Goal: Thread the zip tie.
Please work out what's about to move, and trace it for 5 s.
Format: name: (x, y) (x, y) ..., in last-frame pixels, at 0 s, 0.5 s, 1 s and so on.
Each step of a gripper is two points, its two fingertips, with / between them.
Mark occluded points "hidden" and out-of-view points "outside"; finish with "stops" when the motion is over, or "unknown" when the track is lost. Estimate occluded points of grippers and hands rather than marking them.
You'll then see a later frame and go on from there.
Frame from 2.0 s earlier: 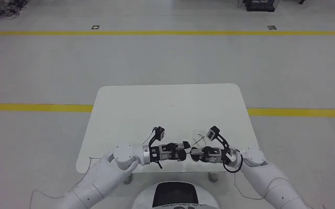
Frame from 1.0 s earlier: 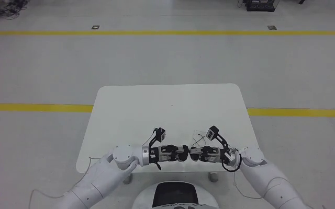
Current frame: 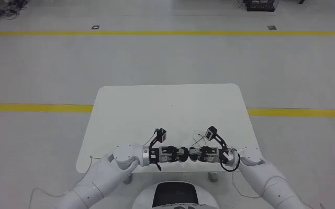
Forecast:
black zip tie: (184, 154) (184, 153) (182, 155) (172, 139) (170, 140) stops
robot's left gripper: (188, 153)/(189, 152) (188, 152)/(188, 152) (186, 155)/(186, 154) (176, 138)/(176, 138) (172, 138)/(172, 138) stops
robot's right gripper: (188, 152)/(188, 152) (188, 152)/(188, 153) (199, 140)/(192, 156) (200, 140)/(192, 157) (189, 133)/(196, 148) (192, 127)/(205, 142) (189, 128)/(204, 141) (190, 125)/(210, 133) (190, 123)/(214, 127) (190, 125)/(214, 128) (193, 129)/(220, 130)

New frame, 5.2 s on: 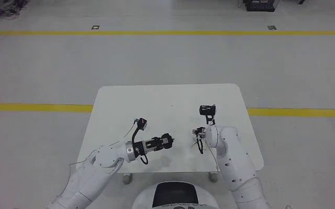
robot's right gripper: (191, 131)/(219, 133) (189, 133)/(215, 137) (189, 131)/(215, 136) (187, 130)/(212, 136) (187, 132)/(211, 138) (195, 136)/(203, 138) (197, 138)/(202, 139) (196, 138)/(201, 140) (196, 138)/(201, 139) (198, 138)/(199, 138) (200, 136)/(200, 136)

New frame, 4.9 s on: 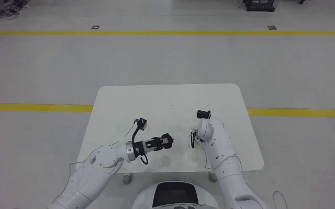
black zip tie: (199, 137) (203, 136) (200, 130) (194, 132) (187, 135) (182, 133) (178, 124) (177, 123) (180, 121) stops
robot's left gripper: (172, 139)/(172, 139) (172, 139)/(172, 139) (172, 139)/(172, 139) (172, 139)/(172, 139) (172, 139)/(172, 139) (172, 139)/(172, 139) (172, 139)/(172, 139) (174, 139)/(174, 139) (179, 142)/(179, 142) (173, 137)/(173, 137) (173, 136)/(173, 136)
robot's right gripper: (199, 137)/(200, 137) (203, 133)/(203, 133) (201, 127)/(201, 127) (188, 122)/(189, 122) (184, 130)/(184, 130) (182, 129)/(182, 129) (176, 121)/(176, 121) (180, 115)/(180, 115) (185, 114)/(185, 114) (185, 117)/(185, 117) (185, 120)/(185, 120)

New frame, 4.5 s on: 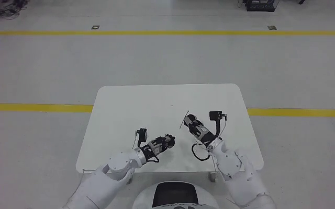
black zip tie: (184, 120) (182, 121) (180, 123) (178, 125) (178, 126) (177, 126) (177, 127) (178, 128) (179, 128) (177, 129) (176, 129)
robot's right gripper: (185, 117)/(185, 117) (185, 120)/(185, 120) (182, 120)/(182, 120) (179, 122)/(180, 122) (179, 122)/(179, 122) (178, 123)/(178, 123) (178, 124)/(178, 124) (179, 124)/(179, 124) (181, 124)/(181, 124) (179, 124)/(179, 124) (176, 125)/(176, 125)

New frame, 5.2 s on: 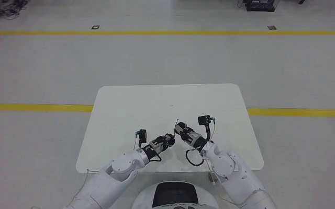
black zip tie: (171, 138) (171, 138) (171, 138) (171, 138) (171, 138) (171, 138) (171, 138) (171, 138) (170, 138) (165, 133) (169, 134)
black zip tie: (175, 129) (176, 129) (177, 129) (177, 129) (176, 131) (175, 132) (174, 132) (175, 133) (174, 133) (168, 125) (170, 126)
robot's left gripper: (173, 136)/(173, 136) (173, 136)/(173, 136) (173, 136)/(173, 136) (173, 136)/(173, 136) (173, 136)/(173, 136) (173, 136)/(173, 136) (173, 136)/(173, 136) (173, 136)/(173, 136) (172, 135)/(172, 135) (167, 130)/(167, 130) (170, 131)/(170, 131)
robot's right gripper: (175, 125)/(175, 125) (177, 126)/(177, 126) (180, 125)/(180, 125) (177, 126)/(178, 126) (176, 128)/(176, 128) (175, 128)/(175, 128) (173, 129)/(174, 129) (175, 128)/(178, 128) (174, 132)/(187, 128) (193, 128)/(188, 137) (197, 126)/(188, 138)

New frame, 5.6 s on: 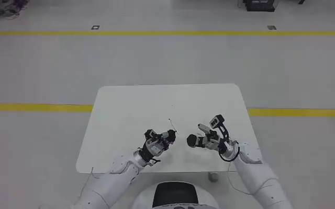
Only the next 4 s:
black zip tie: (172, 135) (174, 136) (175, 138) (176, 138) (176, 138) (176, 138) (176, 138) (180, 136) (182, 135)
black zip tie: (173, 126) (175, 128) (177, 130) (178, 132) (178, 133) (180, 134) (183, 135) (187, 133) (189, 132)
robot's right gripper: (200, 124)/(187, 140) (200, 123)/(185, 140) (194, 125)/(181, 142) (185, 131)/(180, 138) (182, 136)/(181, 136) (182, 135)/(182, 135) (185, 133)/(185, 133) (187, 132)/(187, 132) (188, 131)/(188, 131)

